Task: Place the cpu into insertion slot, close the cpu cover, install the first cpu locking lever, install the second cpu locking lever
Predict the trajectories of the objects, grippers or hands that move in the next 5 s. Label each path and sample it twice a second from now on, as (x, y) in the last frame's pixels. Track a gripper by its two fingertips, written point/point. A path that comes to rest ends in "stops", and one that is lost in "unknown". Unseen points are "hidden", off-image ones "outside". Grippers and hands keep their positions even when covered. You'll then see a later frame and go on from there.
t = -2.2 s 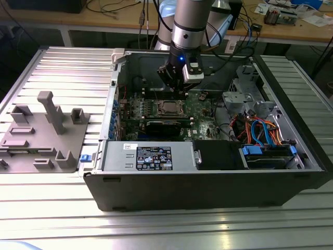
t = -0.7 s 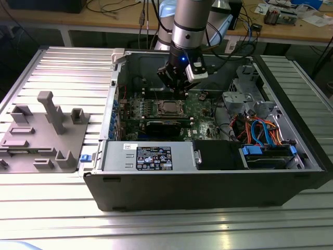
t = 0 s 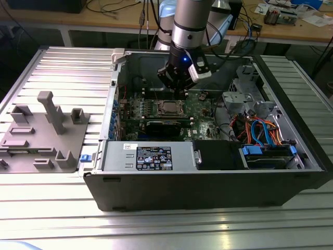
gripper: (175, 97)/(175, 97) (175, 97)/(175, 97) (175, 97)/(175, 97) (175, 97)/(175, 97) (174, 97)/(174, 97) (171, 97)/(171, 97) (167, 96)/(167, 96) (164, 96)/(163, 96) (160, 95)/(160, 95) (156, 94)/(156, 94) (154, 93)/(154, 93)

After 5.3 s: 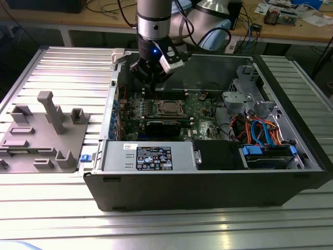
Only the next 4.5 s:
metal cpu locking lever: (156, 94) (156, 94) (156, 94) (156, 94) (156, 94) (156, 94) (157, 94) (159, 94) (165, 95) (168, 96)
gripper: (152, 92)/(152, 92) (150, 90)/(149, 90) (148, 89)/(148, 89) (148, 87)/(148, 87) (148, 86)/(148, 86) (150, 86)/(150, 86) (152, 86)/(152, 86) (155, 86)/(155, 86) (158, 86)/(158, 86) (159, 86)/(159, 86)

